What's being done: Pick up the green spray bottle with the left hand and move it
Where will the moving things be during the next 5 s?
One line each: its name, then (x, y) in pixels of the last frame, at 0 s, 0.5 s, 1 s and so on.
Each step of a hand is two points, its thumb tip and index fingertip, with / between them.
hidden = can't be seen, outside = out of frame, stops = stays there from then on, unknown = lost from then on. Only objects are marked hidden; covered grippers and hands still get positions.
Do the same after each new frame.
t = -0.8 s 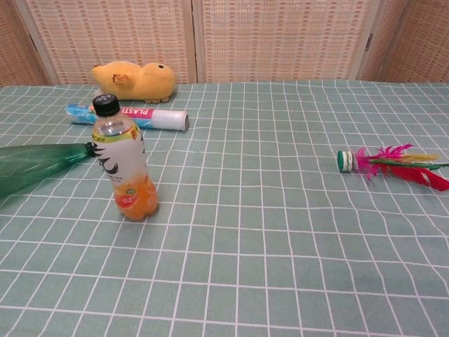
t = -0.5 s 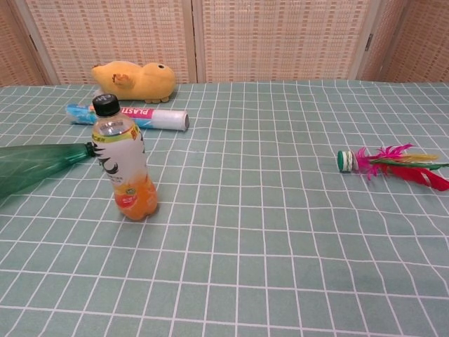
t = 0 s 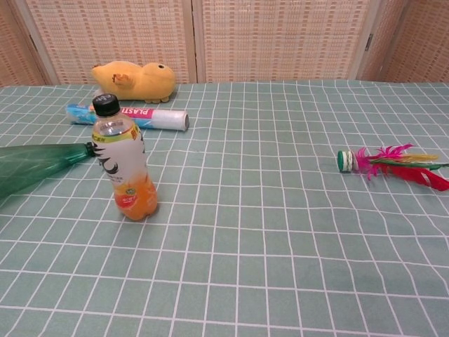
green spray bottle: (37, 166) (37, 166) (37, 166) (37, 166) (37, 166) (38, 166) (40, 167) (41, 165) (41, 144) (45, 96) (40, 79)
left robot hand: outside (53, 108)/(59, 43) (64, 129)/(67, 71) (78, 145)/(81, 94) (83, 152)/(90, 107) (80, 161)/(89, 127) (79, 166)/(87, 142) (80, 162)/(86, 143) (80, 121)/(78, 99) (55, 50)/(38, 28) (19, 16)/(9, 4)

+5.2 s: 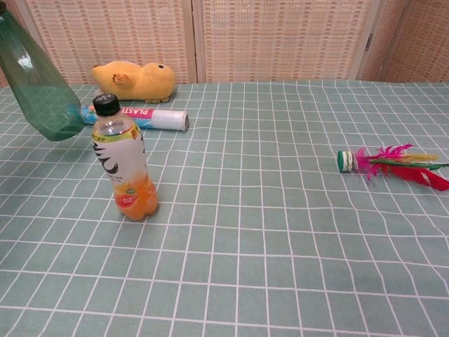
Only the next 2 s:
green spray bottle: (37, 76) (42, 88) (46, 94) stops
left robot hand: (5, 7)/(0, 0) (20, 32)/(3, 18) (22, 44)/(5, 29) (24, 48)/(4, 33) (21, 65)/(3, 39)

